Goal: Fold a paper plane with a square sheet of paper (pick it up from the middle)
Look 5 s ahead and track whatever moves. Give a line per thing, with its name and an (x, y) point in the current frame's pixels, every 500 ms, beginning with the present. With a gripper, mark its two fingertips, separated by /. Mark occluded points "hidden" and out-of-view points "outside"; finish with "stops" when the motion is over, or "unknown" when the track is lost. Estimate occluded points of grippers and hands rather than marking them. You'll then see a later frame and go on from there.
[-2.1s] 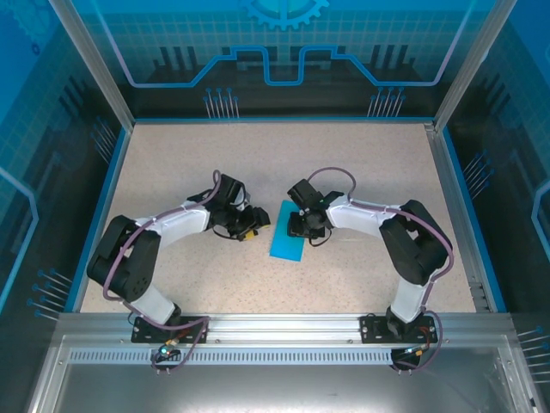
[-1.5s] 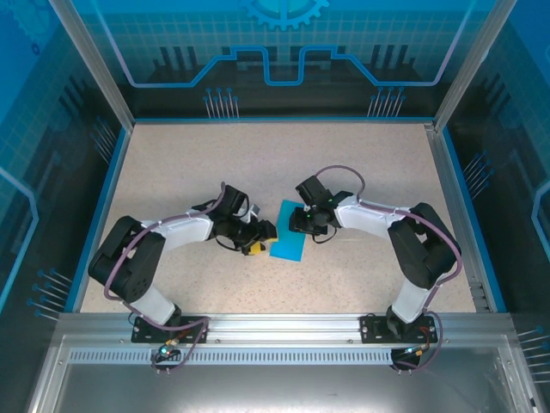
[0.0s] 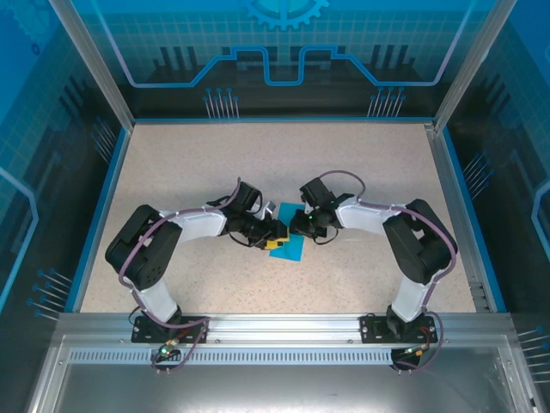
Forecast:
robot's left gripper: (282, 244)/(289, 240) (283, 242)/(284, 242) (283, 241)/(283, 241) (282, 242)/(282, 241) (281, 241)/(281, 241) (279, 242)/(280, 242) (281, 245)/(282, 244) (281, 245)/(281, 245) (281, 244)/(282, 244) (288, 234)/(290, 233) (291, 235)/(293, 234)
robot's right gripper: (293, 231)/(298, 232) (294, 237)/(301, 238) (288, 243)/(292, 244) (286, 247)/(289, 247) (286, 246)/(287, 246) (290, 247)/(291, 247) (289, 245)/(294, 246) (287, 240)/(294, 241) (290, 239)/(291, 239) (297, 239)/(299, 239) (299, 236)/(300, 236)

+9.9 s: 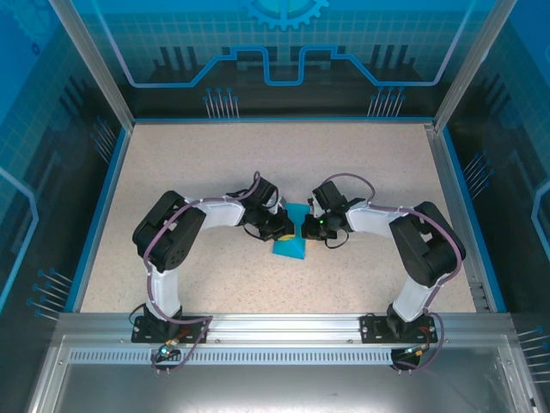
robot's right gripper: (304, 235)/(305, 235) (304, 235)/(305, 235) (303, 234)/(305, 234) (301, 224)/(309, 225) (297, 251)/(300, 251) (297, 252)/(300, 252) (298, 254)/(302, 254) (300, 256)/(303, 256) (296, 251)/(299, 251) (297, 254)/(300, 255) (306, 263)/(308, 263)

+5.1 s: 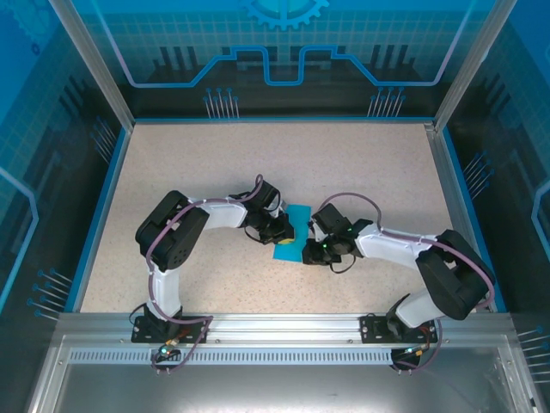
robot's left gripper: (292, 240)/(292, 240) (292, 240)/(293, 240) (285, 236)/(286, 235) (271, 220)/(272, 219) (283, 224)/(284, 224) (284, 235)/(284, 235) stops
robot's right gripper: (305, 260)/(307, 260) (298, 255)/(300, 255) (299, 255)/(301, 255) (299, 255)/(301, 255) (298, 255)/(300, 255) (298, 255)/(300, 255) (291, 248)/(293, 248) (287, 243)/(289, 244) (292, 250)/(294, 250) (305, 263)/(307, 263) (297, 251)/(299, 251)

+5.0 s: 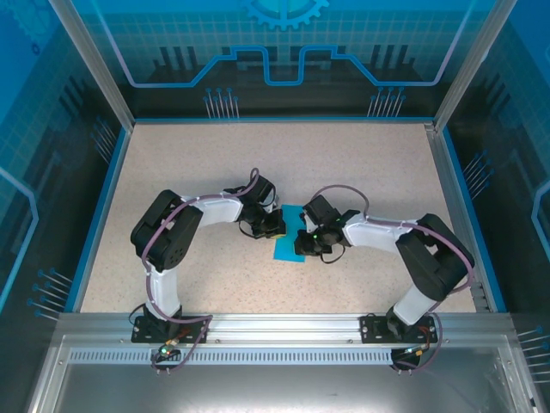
robot's left gripper: (283, 235)/(283, 235) (288, 233)/(289, 232) (291, 243)/(292, 243) (291, 246)/(293, 245) (291, 245)/(292, 244) (287, 237)/(288, 237) (282, 233)/(283, 232) (280, 230)/(281, 229) (275, 217)/(276, 216) (287, 233)/(287, 233) (286, 235)/(287, 234)

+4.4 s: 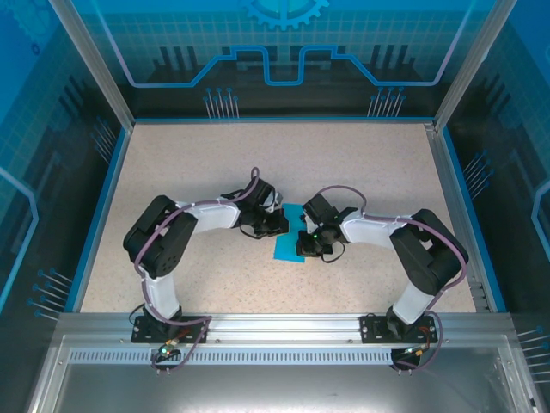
folded blue paper sheet: (293, 233) (293, 233) (294, 233) (294, 233) (294, 233) (294, 233) (295, 232) (295, 231) (295, 231) (295, 229) (269, 191)
robot's left gripper: (287, 232)/(287, 231) (286, 235)/(287, 234) (286, 235)/(286, 234) (287, 235)/(287, 235) (287, 235)/(287, 234) (287, 221)/(296, 218) (270, 235)/(288, 226) (279, 236)/(293, 229) (290, 235)/(298, 232) (294, 233)/(295, 233) (273, 194)/(275, 194)
robot's right gripper: (300, 254)/(301, 254) (294, 243)/(295, 243) (294, 246)/(295, 246) (300, 254)/(301, 254) (310, 265)/(311, 265) (320, 230)/(333, 233) (311, 232)/(321, 235) (308, 231)/(314, 233) (311, 232)/(316, 233) (319, 222)/(326, 225) (333, 210)/(352, 217)

